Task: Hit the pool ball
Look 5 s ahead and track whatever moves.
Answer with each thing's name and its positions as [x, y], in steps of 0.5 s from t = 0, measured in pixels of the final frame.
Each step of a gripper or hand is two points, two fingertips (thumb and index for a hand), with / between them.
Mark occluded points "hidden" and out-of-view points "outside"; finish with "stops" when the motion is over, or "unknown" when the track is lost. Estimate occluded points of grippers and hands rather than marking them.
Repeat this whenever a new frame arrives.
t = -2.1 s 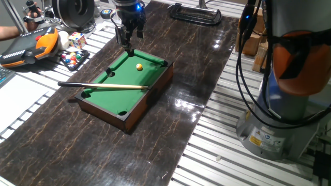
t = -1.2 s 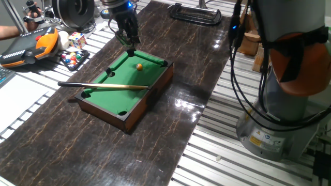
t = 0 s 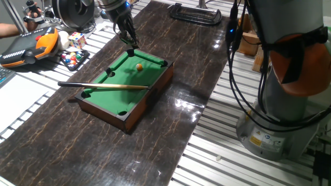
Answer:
human hand: [26, 19]/[40, 10] [25, 17]/[40, 8] [19, 7]/[28, 1] outside outside outside outside outside outside outside outside
gripper: [136, 46]/[136, 46] [136, 47]/[136, 47] [136, 47]/[136, 47] [136, 47]/[136, 47] [126, 55]/[127, 52] [117, 68]/[119, 64] [115, 76]/[117, 71] [115, 75]/[117, 70] [115, 75]/[117, 70] [108, 79]/[111, 71] [101, 85]/[104, 77]

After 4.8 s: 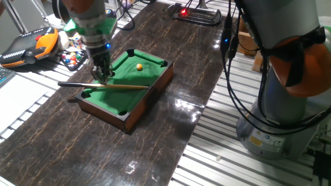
wooden pool cue with black handle: [102, 86] [102, 86] [102, 86] [102, 86] [102, 86] [102, 83] [102, 80] [103, 79] [104, 77] [104, 76] [100, 78]
gripper: [103, 83]/[107, 75] [101, 87]/[103, 79] [100, 89]/[102, 82] [100, 90]/[102, 84] [101, 88]/[101, 85] [100, 84]/[101, 82] [101, 82]/[101, 79] [103, 78]/[104, 75] stops

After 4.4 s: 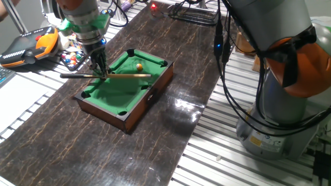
wooden pool cue with black handle: [104, 76] [100, 78] [96, 80] [93, 82] [94, 79] stops
gripper: [103, 78]/[104, 75] [103, 78]/[104, 75] [95, 81]/[96, 78] [91, 83]/[92, 81] [91, 80]/[92, 77] stops

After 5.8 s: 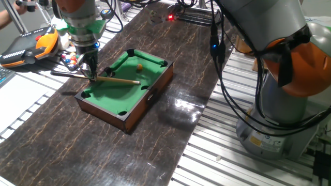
wooden pool cue with black handle: [95, 78] [91, 69] [87, 61] [85, 56] [86, 56] [88, 57] [94, 58] [96, 61] [97, 63] [101, 66] [106, 69]
yellow pool ball: [139, 67] [139, 67] [139, 67] [139, 67] [139, 67] [139, 67] [144, 67] [149, 66] stops
gripper: [92, 79]/[94, 77] [87, 69]/[88, 67] [85, 60]/[86, 57] [83, 57]/[84, 55] [85, 58]/[86, 55] [87, 58]/[88, 56] [94, 61]/[95, 58] [94, 61]/[95, 59] [95, 65]/[96, 62] [99, 68]/[100, 65] [104, 71]/[104, 69]

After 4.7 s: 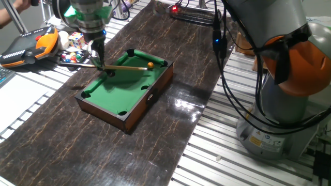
wooden pool cue with black handle: [102, 67] [108, 71] [109, 73] [109, 73] [109, 74] [110, 73] [112, 72] [111, 74] stops
gripper: [101, 69]/[102, 66] [106, 73]/[106, 71] [107, 75]/[108, 72] [107, 76]/[108, 73] [107, 76]/[108, 73] [108, 75]/[109, 72] [109, 73]/[110, 70] [108, 75]/[109, 72] [108, 75]/[109, 72] [104, 69]/[105, 67] [100, 60]/[100, 60]

